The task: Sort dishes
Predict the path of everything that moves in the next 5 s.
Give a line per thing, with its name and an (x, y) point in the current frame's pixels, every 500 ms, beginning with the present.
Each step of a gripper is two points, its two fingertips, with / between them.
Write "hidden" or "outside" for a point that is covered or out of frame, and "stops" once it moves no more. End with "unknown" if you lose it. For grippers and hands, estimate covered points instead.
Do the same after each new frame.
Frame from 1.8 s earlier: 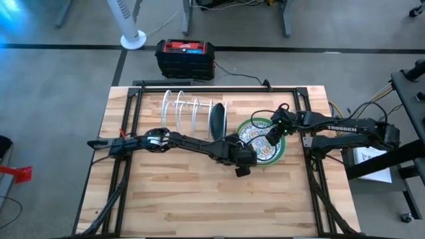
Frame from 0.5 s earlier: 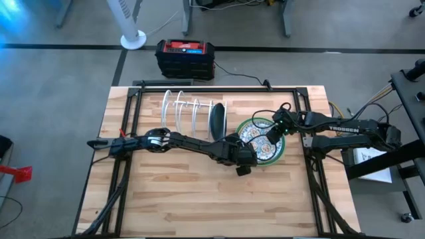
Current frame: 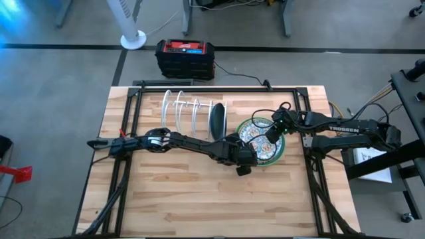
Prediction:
white floral plate: (260, 141) (259, 139) (259, 140) (261, 142) (262, 142) (264, 144) (265, 145) stops
robot's right gripper: (269, 130)/(273, 126) (268, 130)/(272, 126) (266, 127)/(270, 123) (268, 132)/(272, 127) (274, 135)/(278, 132) (274, 139)/(279, 135) (277, 139)/(281, 136) (283, 142)/(287, 139) stops

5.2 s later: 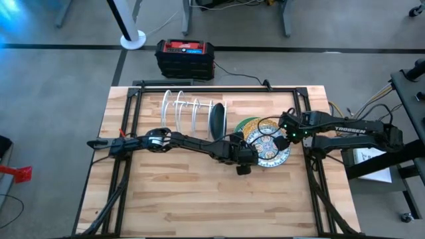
robot's left gripper: (246, 146)/(248, 152) (247, 146)/(248, 153) (245, 146)/(247, 153) (249, 144)/(251, 151) (257, 143)/(258, 150) (260, 132)/(261, 139) (256, 120)/(257, 127) (253, 121)/(254, 129) (256, 131)/(256, 139) (258, 132)/(258, 138) (258, 134)/(259, 135)
robot's right gripper: (279, 146)/(286, 142) (279, 147)/(285, 144) (282, 142)/(283, 142) (282, 138)/(282, 138) (283, 137)/(283, 137) (283, 136)/(283, 136) (284, 136)/(284, 136) (283, 135)/(283, 135) (281, 134)/(281, 134) (278, 131)/(278, 131) (277, 129)/(277, 129)

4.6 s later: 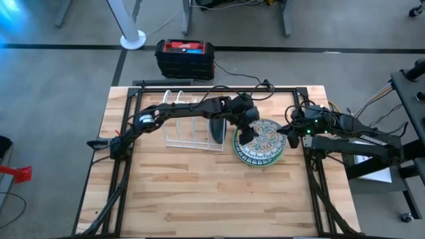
white floral plate: (264, 139) (264, 139) (265, 138) (262, 129) (249, 114) (226, 99) (213, 97) (209, 100) (207, 101) (205, 101) (203, 106)
robot's left gripper: (258, 132)/(259, 137) (259, 134)/(259, 135) (261, 134)/(261, 135) (256, 124)/(256, 125) (240, 110)/(241, 111) (218, 98)/(219, 99) (206, 100)/(207, 101) (200, 105)/(201, 106) (200, 105)/(201, 106) (198, 103)/(199, 104) (196, 109)/(197, 110)
robot's right gripper: (277, 130)/(277, 130) (277, 129)/(277, 129) (276, 131)/(278, 127) (287, 126)/(288, 120) (292, 123)/(293, 117) (289, 123)/(291, 117) (287, 122)/(289, 116) (284, 123)/(286, 117) stops

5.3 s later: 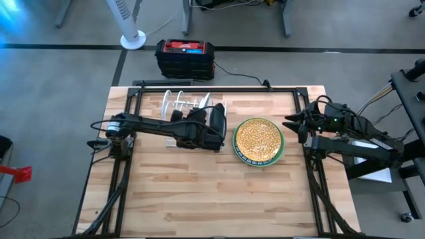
white floral plate: (203, 111) (205, 114) (204, 115) (201, 119) stops
robot's left gripper: (196, 114)/(197, 114) (198, 117)/(199, 117) (198, 118)/(199, 119) (195, 121)/(196, 121) (195, 124)/(196, 124) (195, 125)/(196, 125) (195, 125)/(196, 125) (194, 125)/(197, 125) (193, 124)/(199, 125) stops

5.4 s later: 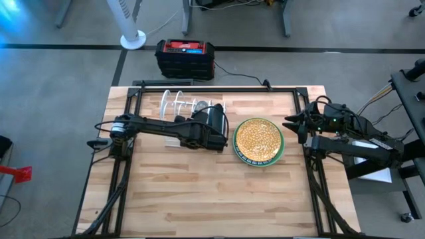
robot's left gripper: (195, 121)/(202, 123) (197, 121)/(204, 124) (233, 122)/(238, 128) (252, 141)/(254, 145) (252, 148)/(252, 148) (252, 145)/(252, 145) (252, 147)/(252, 147) (254, 149)/(254, 149) (255, 147)/(255, 147) stops
robot's right gripper: (282, 124)/(284, 119) (281, 127)/(284, 122) (279, 130)/(282, 127) (278, 133)/(282, 131) (277, 136)/(282, 134) (277, 136)/(281, 135) (275, 137)/(279, 135) (275, 138)/(279, 136) (275, 137)/(278, 136) stops

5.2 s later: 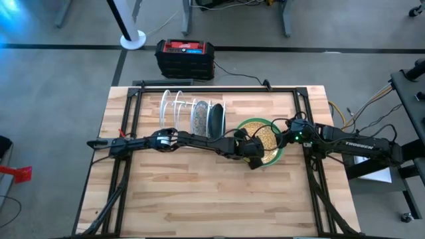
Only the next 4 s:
robot's left gripper: (255, 146)/(255, 146) (251, 149)/(251, 149) (250, 149)/(250, 149) (253, 148)/(253, 148) (255, 146)/(255, 146) (257, 145)/(257, 145) (262, 142)/(262, 142) (265, 140)/(265, 140) (266, 138)/(266, 138)
robot's right gripper: (275, 135)/(275, 135) (276, 134)/(276, 134) (274, 135)/(277, 134) (272, 134)/(275, 133) (273, 135)/(275, 134) (272, 131)/(272, 131) (271, 128)/(271, 128) stops

